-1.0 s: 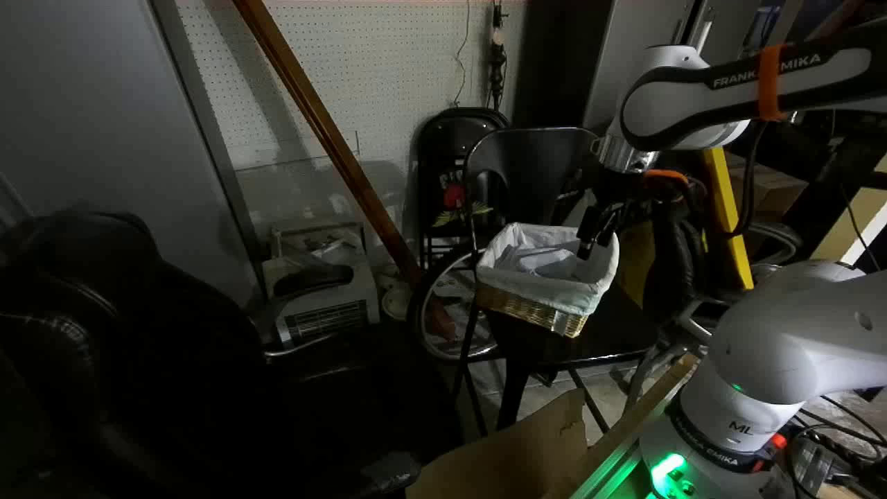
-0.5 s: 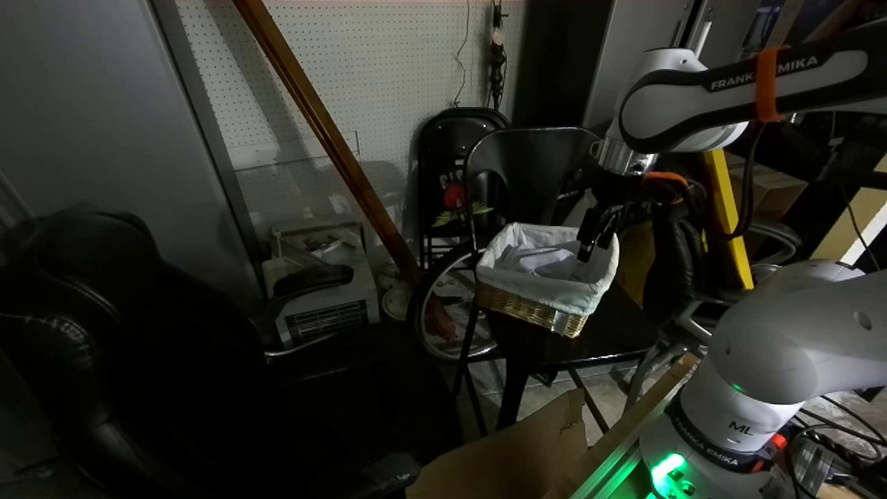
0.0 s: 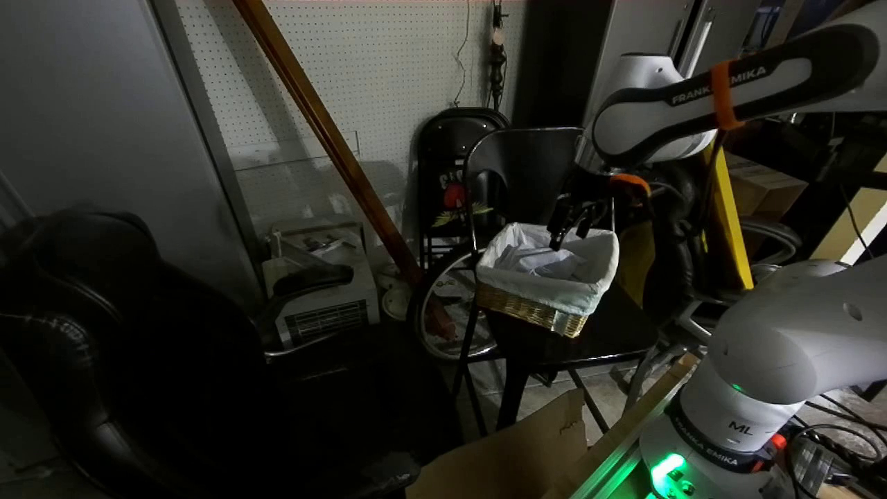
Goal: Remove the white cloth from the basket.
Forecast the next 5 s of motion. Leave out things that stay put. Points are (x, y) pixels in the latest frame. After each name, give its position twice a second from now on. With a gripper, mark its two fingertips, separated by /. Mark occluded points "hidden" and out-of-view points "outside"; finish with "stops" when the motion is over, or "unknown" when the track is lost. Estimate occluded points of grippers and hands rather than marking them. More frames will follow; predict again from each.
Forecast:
white cloth: (546, 265) (546, 265) (546, 265) (546, 265) (545, 265) (545, 259) (541, 223) (541, 177) (558, 171) (579, 191) (585, 216)
gripper: (581, 236)/(556, 248) (564, 240)/(535, 249) (563, 247)/(532, 254) (563, 256)/(535, 262) (552, 262)/(540, 265) (549, 254)/(546, 255) (551, 195)/(548, 195) (558, 128)/(555, 127) (579, 127)/(576, 126) (596, 156)/(593, 155) (595, 191)/(592, 191)

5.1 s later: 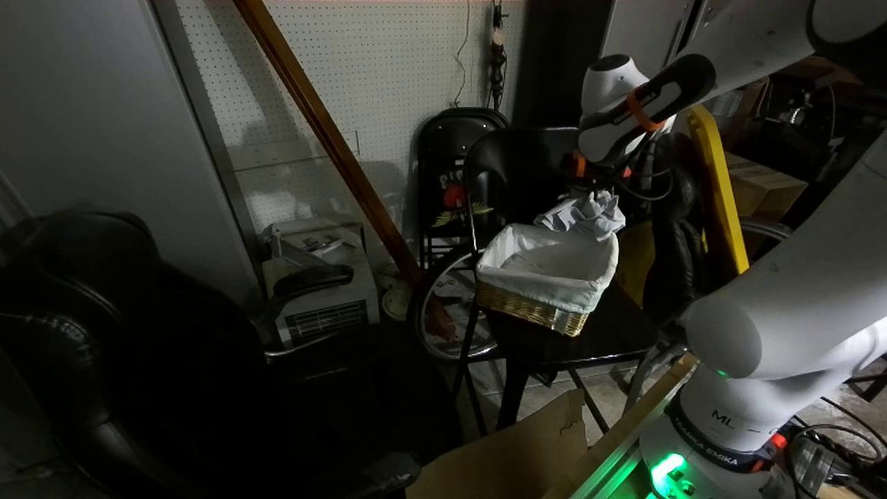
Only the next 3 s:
white cloth: (585, 219) (589, 226) (590, 233) stops
gripper: (596, 196)/(592, 196) (605, 214)/(602, 213) (604, 228)/(599, 228) (613, 223)/(594, 221) (623, 198)/(589, 194) (609, 205)/(572, 204) (592, 224)/(556, 230)

